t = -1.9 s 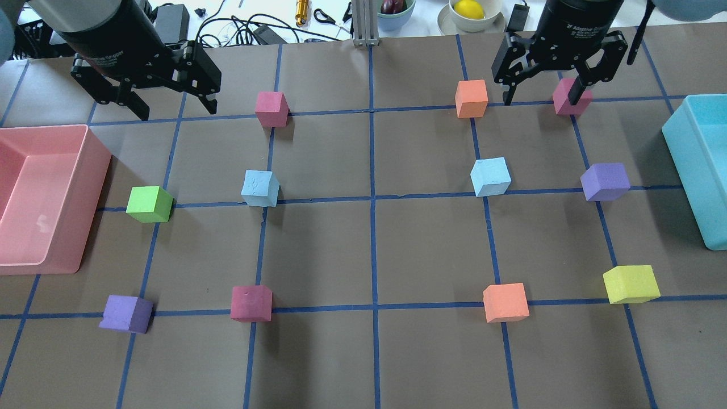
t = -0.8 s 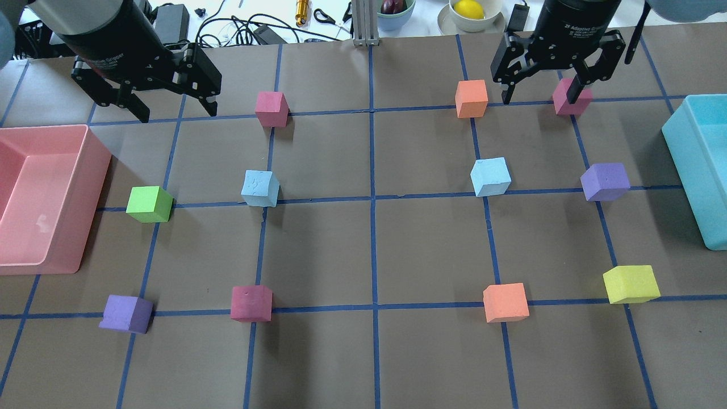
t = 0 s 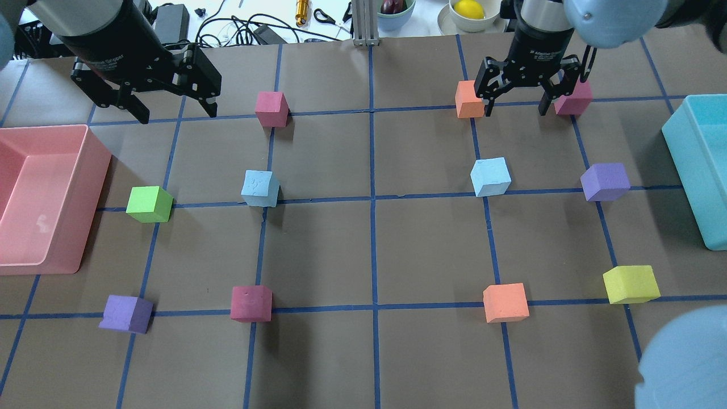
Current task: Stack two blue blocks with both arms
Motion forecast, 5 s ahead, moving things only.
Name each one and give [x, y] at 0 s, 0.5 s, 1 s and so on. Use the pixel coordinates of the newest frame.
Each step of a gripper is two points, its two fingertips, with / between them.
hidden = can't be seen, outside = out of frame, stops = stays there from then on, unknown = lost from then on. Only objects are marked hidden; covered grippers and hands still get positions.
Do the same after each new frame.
light blue block: [491, 176] [491, 176] [491, 176] [492, 178] [485, 172] [446, 148] [408, 124] [377, 107] [374, 111] stops
light blue block: [260, 189] [260, 189] [260, 189] [260, 189] [260, 189] [260, 189] [260, 189] [260, 189] [258, 189] [257, 189] [260, 164]
robot's left gripper: [152, 119]/[213, 112] [152, 120]/[213, 112] [152, 121]/[213, 114] [155, 126]/[216, 118] [182, 138]/[235, 131] [211, 165]/[255, 166] [226, 181]/[266, 182] [233, 188]/[271, 189] [237, 191]/[273, 192] [245, 194]/[269, 194] [247, 171]/[267, 170]
robot's right gripper: [490, 113]/[540, 112] [480, 146]/[523, 143] [476, 177]/[516, 174] [474, 176]/[513, 173] [479, 160]/[504, 160] [447, 109]/[472, 112] [392, 97]/[414, 100] [367, 105]/[389, 107] [364, 113]/[385, 114] [362, 113]/[384, 114] [357, 96]/[394, 99]

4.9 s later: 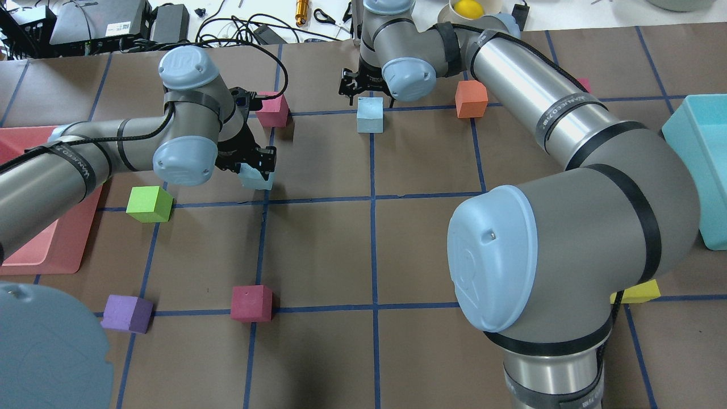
light blue block: [257, 172] [271, 143] [297, 117] [339, 97] [359, 95] [363, 98] [366, 100] [372, 100] stops
robot's left gripper: [247, 178]/[267, 178] [253, 150]/[273, 149] [284, 121]/[305, 117] [327, 101]/[347, 97] [347, 100]/[368, 95] [356, 103]/[376, 99] [356, 105]/[377, 101] [349, 105]/[386, 98] [347, 99]/[385, 92] [329, 85]/[370, 77] [253, 74]/[300, 69]
robot's right gripper: [356, 102]/[391, 104] [377, 82]/[418, 85] [446, 92]/[496, 92] [488, 122]/[545, 119] [491, 132]/[550, 129] [494, 136]/[553, 133] [494, 137]/[553, 135] [499, 135]/[558, 132] [511, 130]/[570, 129] stops

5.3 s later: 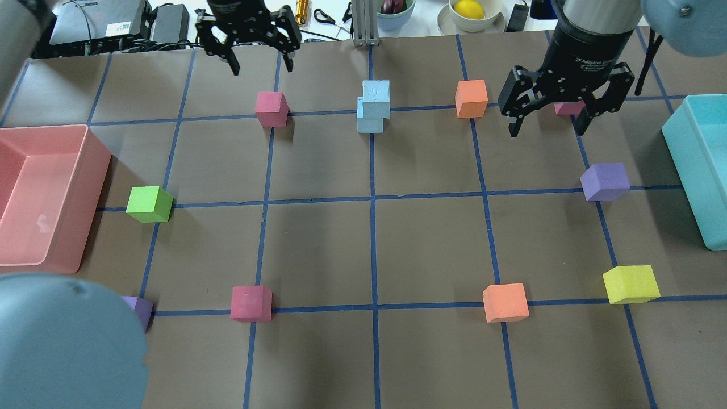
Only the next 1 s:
robot's left gripper: [203, 77]/[257, 72] [145, 119]/[205, 114] [146, 124]/[205, 117]

